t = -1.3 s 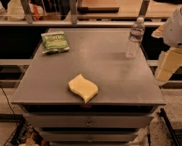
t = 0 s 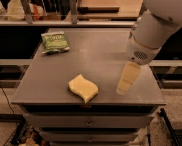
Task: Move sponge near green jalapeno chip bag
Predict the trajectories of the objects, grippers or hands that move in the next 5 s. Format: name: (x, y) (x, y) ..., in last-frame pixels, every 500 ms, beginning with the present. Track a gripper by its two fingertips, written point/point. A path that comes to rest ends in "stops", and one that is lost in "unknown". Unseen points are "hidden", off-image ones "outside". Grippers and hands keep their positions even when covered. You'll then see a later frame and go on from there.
yellow sponge: (83, 88) (83, 88) (83, 88) (83, 88) (83, 88) (83, 87) (82, 86) (83, 79) (85, 63) (81, 59) (69, 47)
robot gripper: (121, 94)/(128, 48) (121, 94)/(130, 48) (112, 101)/(121, 55) (96, 109)/(106, 64) (86, 106)/(96, 68) (81, 101)/(90, 74) (83, 95)/(86, 85) (85, 88)/(88, 79) (88, 72)/(92, 63) (84, 68)/(87, 59) (72, 55)/(75, 48)

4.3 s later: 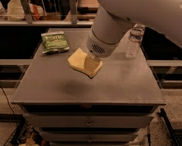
yellow sponge: (85, 63) (73, 51) (65, 43) (60, 37) (59, 31) (60, 28) (58, 27) (61, 28) (64, 28) (67, 30) (71, 36)
robot gripper: (88, 72)/(92, 63) (76, 60)/(79, 52) (69, 51)/(71, 44) (63, 46)/(66, 38) (63, 40)/(65, 33) (64, 35)/(66, 29) (61, 34)/(63, 29) (64, 34)/(66, 29) (66, 34)/(68, 29) (67, 36)/(70, 29) (68, 41)/(71, 29)

